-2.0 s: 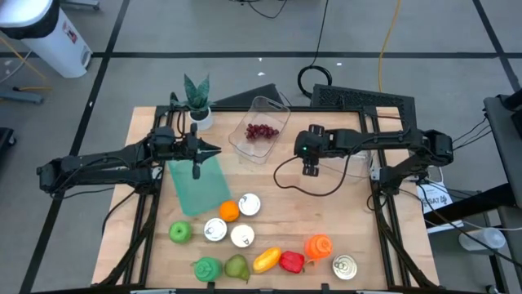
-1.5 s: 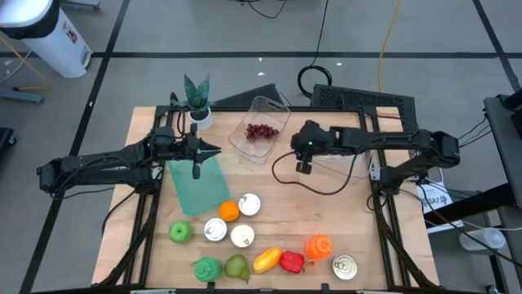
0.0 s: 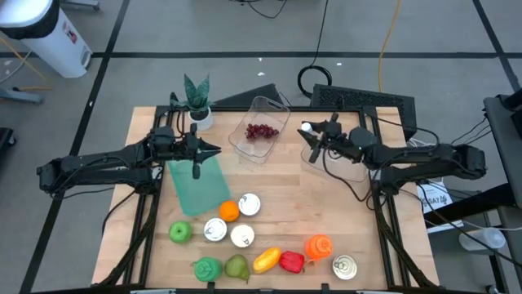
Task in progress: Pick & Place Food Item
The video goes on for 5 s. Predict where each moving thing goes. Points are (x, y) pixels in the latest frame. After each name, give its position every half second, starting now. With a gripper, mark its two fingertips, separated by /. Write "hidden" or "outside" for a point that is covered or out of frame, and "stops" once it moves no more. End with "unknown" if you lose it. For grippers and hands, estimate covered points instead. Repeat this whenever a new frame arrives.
clear plastic bottle with white cap: (317, 142) (312, 140) (307, 140) (306, 140) (309, 141) (310, 144) stops
clear plastic container: (334, 158) (329, 158) (325, 157) stops
robot's right gripper: (298, 129)/(302, 123) (294, 122)/(298, 117) (292, 120)/(295, 115) (291, 121)/(295, 115) (301, 126)/(305, 119) (300, 131)/(306, 121) (304, 131)/(313, 118) (317, 133)/(328, 119) (334, 149)/(348, 133) (350, 228)/(345, 208) (334, 218)/(329, 206)

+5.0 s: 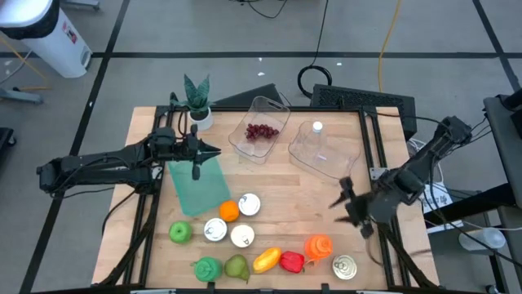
clear plastic bottle with white cap: (312, 144) (312, 144) (312, 144) (312, 144) (315, 137) (325, 128) (337, 130) stops
clear plastic container: (324, 153) (324, 153) (324, 153) (324, 153) (324, 149) (325, 144) (328, 141) (331, 138) stops
robot's right gripper: (334, 218)/(329, 206) (348, 187)/(346, 176) (354, 177)/(351, 166) (353, 171)/(350, 162) (346, 173)/(344, 167) (343, 173)/(342, 168) (338, 174)/(337, 171) (333, 169)/(333, 168) (325, 172)/(325, 171) stops

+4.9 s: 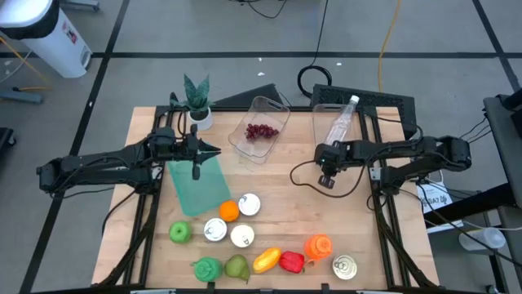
clear plastic bottle with white cap: (338, 130) (337, 132) (335, 135) (333, 137) (333, 137) (328, 142) stops
clear plastic container: (333, 136) (331, 138) (330, 140) (329, 142) stops
robot's left gripper: (221, 149)/(221, 152) (221, 149)/(221, 152) (221, 149)/(221, 152) (221, 149)/(221, 152) (221, 149)/(221, 152) (221, 149)/(221, 152) (221, 150)/(221, 153) (229, 156)/(230, 159) (242, 146)/(242, 155) (250, 147)/(246, 159) (250, 150)/(250, 155)
robot's right gripper: (322, 170)/(322, 169) (314, 176)/(315, 174) (311, 178)/(313, 172) (310, 178)/(312, 170) (309, 178)/(311, 170) (306, 180)/(307, 172) (304, 168)/(305, 159) (328, 163)/(328, 158) stops

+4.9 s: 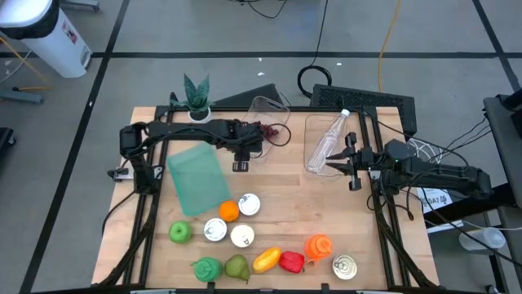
teal silicone bag: (199, 180) (199, 180) (199, 180) (199, 180) (199, 180) (199, 180) (199, 180) (199, 180) (199, 180) (198, 176) (195, 169)
robot's left gripper: (248, 147)/(248, 154) (256, 157)/(256, 160) (264, 161)/(264, 163) (271, 160)/(271, 162) (273, 157)/(274, 160) (272, 158)/(272, 162) (231, 178)/(233, 186) (203, 173)/(205, 181) (212, 196)/(214, 204) (208, 202)/(210, 209) (204, 196)/(207, 203)

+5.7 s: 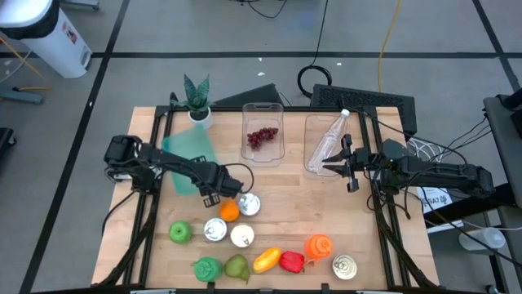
robot's left gripper: (200, 178)/(202, 185) (200, 176)/(201, 184) (216, 173)/(218, 181) (232, 192)/(231, 201) (214, 179)/(213, 188) (215, 171)/(215, 179) stops
robot's right gripper: (324, 165)/(323, 161) (323, 165)/(323, 161) (322, 165)/(322, 161) (320, 167)/(319, 163) (317, 176)/(317, 172) (315, 177)/(314, 173) (313, 174)/(312, 170) (308, 170)/(308, 166) (276, 181)/(276, 180) (259, 201)/(258, 198) (258, 209)/(255, 203)

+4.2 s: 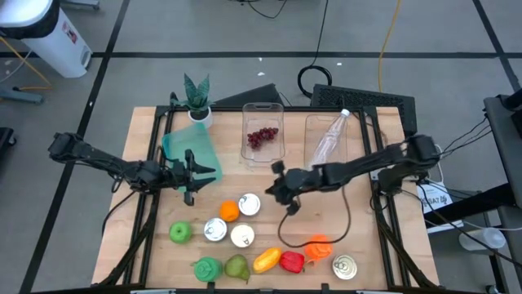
robot's right gripper: (265, 191)/(265, 191) (259, 206)/(257, 201) (258, 209)/(256, 204) (256, 217)/(253, 212) (255, 216)/(252, 211) (265, 210)/(262, 204) (285, 142)/(283, 135) (258, 143)/(255, 137) (296, 133)/(296, 126) (329, 175)/(329, 172) (336, 177)/(338, 168)

